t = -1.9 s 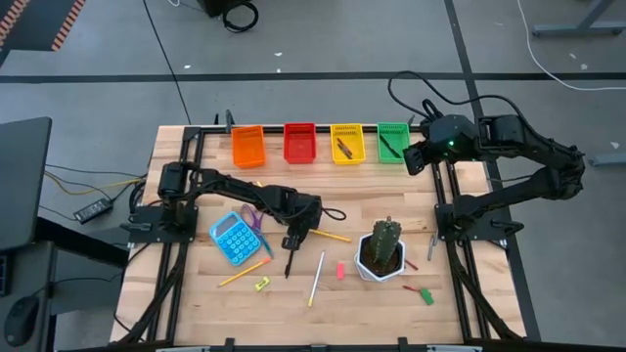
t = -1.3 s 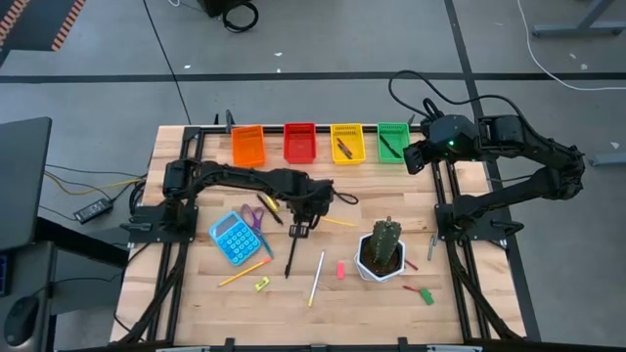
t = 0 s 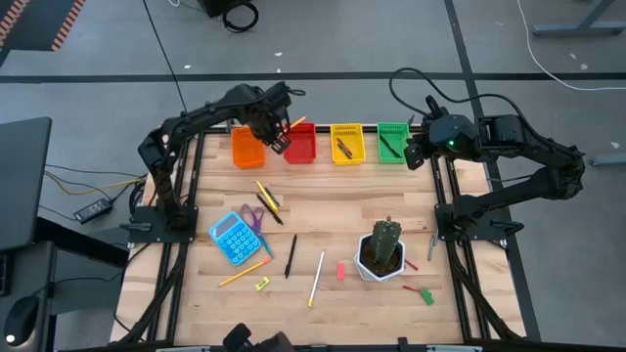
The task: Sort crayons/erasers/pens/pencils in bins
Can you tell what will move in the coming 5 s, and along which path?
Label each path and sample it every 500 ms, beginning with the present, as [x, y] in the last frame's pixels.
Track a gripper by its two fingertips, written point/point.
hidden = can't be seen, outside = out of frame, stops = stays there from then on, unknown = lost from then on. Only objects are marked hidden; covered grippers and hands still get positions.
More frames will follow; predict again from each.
yellow pencil: [287, 131] [287, 142] [289, 147] [290, 147] [292, 150] [294, 150] [295, 150] [297, 150] [300, 149] stops
robot's left gripper: [270, 142]/[272, 143] [276, 155]/[278, 156] [284, 158]/[286, 159] [281, 154]/[284, 155] [288, 157]/[290, 157] [287, 154]/[289, 154] [287, 156]/[289, 156] [288, 158]/[295, 158] [301, 151]/[308, 151] [322, 159]/[325, 165] [318, 154]/[321, 161]

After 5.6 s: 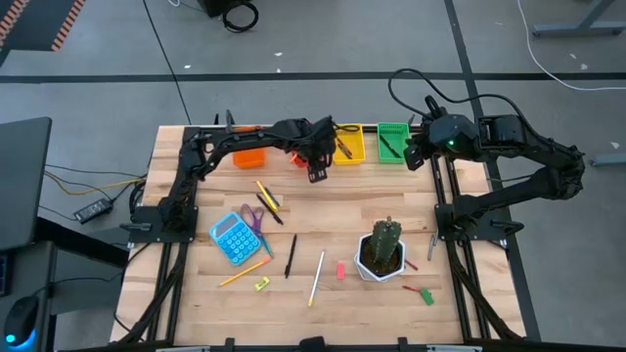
robot's left gripper: [319, 155]/[322, 166] [318, 160]/[321, 168] [310, 167]/[311, 169] [307, 169]/[307, 169] [301, 169]/[301, 170] [319, 154]/[320, 161] [313, 156]/[314, 164] [309, 160]/[309, 161] [304, 162]/[304, 164] [299, 160]/[300, 164] [298, 162]/[298, 166]

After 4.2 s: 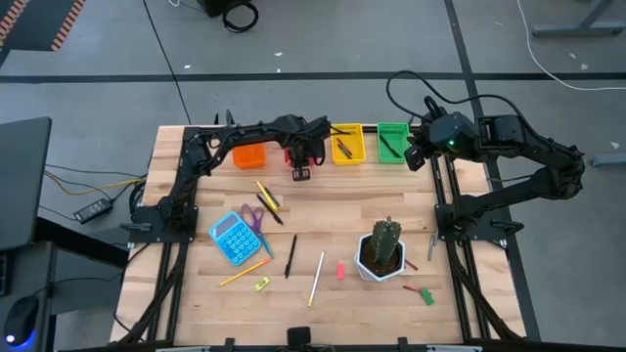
robot's left gripper: [302, 163]/[302, 164] [299, 162]/[299, 165] [296, 159]/[297, 163] [304, 177]/[306, 180] [308, 215]/[312, 218] [302, 241]/[312, 247] [306, 266]/[317, 269] [309, 289]/[318, 291] [307, 306]/[314, 308] [304, 302]/[311, 304] [310, 301]/[316, 303]
robot's right gripper: [408, 139]/[413, 135] [408, 139]/[413, 135] [408, 139]/[413, 135] [405, 144]/[411, 140] [411, 156]/[416, 152] [410, 159]/[416, 156] [402, 166]/[405, 160] stops

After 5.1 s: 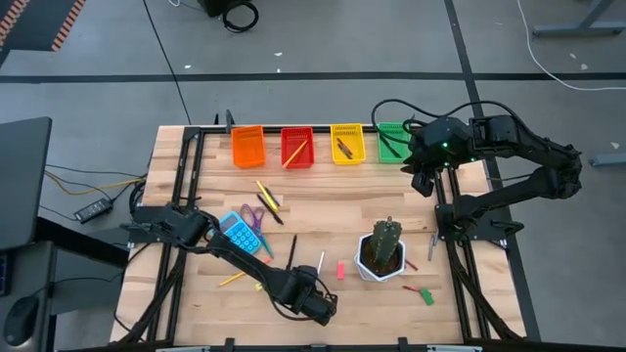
white pencil: [317, 279] [313, 279] [314, 277] [314, 274] [316, 271] [320, 259] hidden hidden hidden hidden [297, 149]
robot's left gripper: [310, 301]/[316, 302] [306, 298]/[313, 299] [306, 299]/[313, 300] [309, 295]/[311, 295] [313, 289]/[316, 289] [317, 277]/[321, 278] [313, 236]/[316, 236] [300, 181]/[303, 181] [286, 160]/[288, 161] [287, 161]/[289, 161] [287, 166]/[290, 166]
robot's right gripper: [401, 170]/[403, 164] [401, 170]/[404, 164] [401, 170]/[403, 164] [401, 170]/[403, 164] [401, 170]/[403, 164] [402, 170]/[403, 164] [413, 178]/[414, 171] [421, 176]/[423, 170] stops

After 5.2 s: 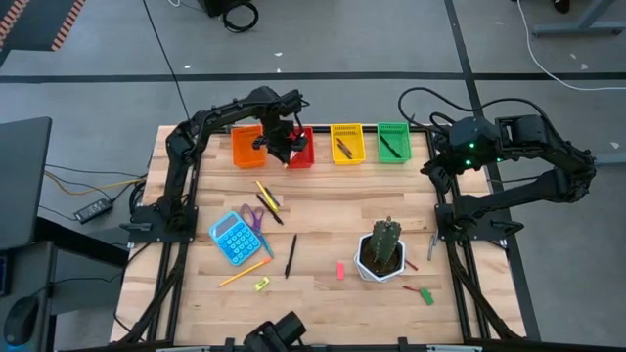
robot's left gripper: [286, 164]/[288, 164] [286, 162]/[288, 162] [290, 164]/[293, 164] [290, 164]/[295, 163] [287, 157]/[292, 158] [289, 200]/[294, 203] [273, 249]/[281, 255] [271, 257]/[278, 262] [258, 255]/[262, 264] [255, 257]/[259, 266] [262, 254]/[267, 265]
robot's right gripper: [421, 172]/[424, 167] [418, 170]/[421, 165] [417, 170]/[420, 165] [417, 169]/[421, 164] [417, 169]/[421, 164] [413, 165]/[416, 160] [413, 168]/[415, 162] [402, 179]/[403, 173] [382, 190]/[384, 184] stops

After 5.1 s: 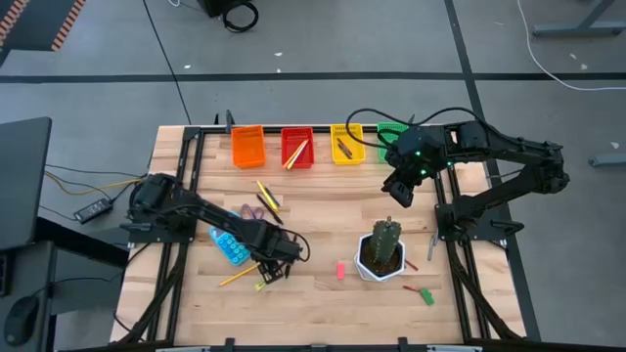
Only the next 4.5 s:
yellow pencil with orange eraser cap: [245, 272] [245, 272] [245, 272] [245, 271] [254, 257] [277, 221] hidden [288, 136] [297, 147] hidden
robot's left gripper: [262, 255]/[266, 265] [262, 257]/[267, 266] [264, 258]/[266, 263] [264, 259]/[265, 262] [272, 240]/[274, 242] [295, 184]/[297, 185] [304, 126]/[306, 128] [294, 113]/[296, 114] [318, 135]/[319, 138] [314, 144]/[314, 147]

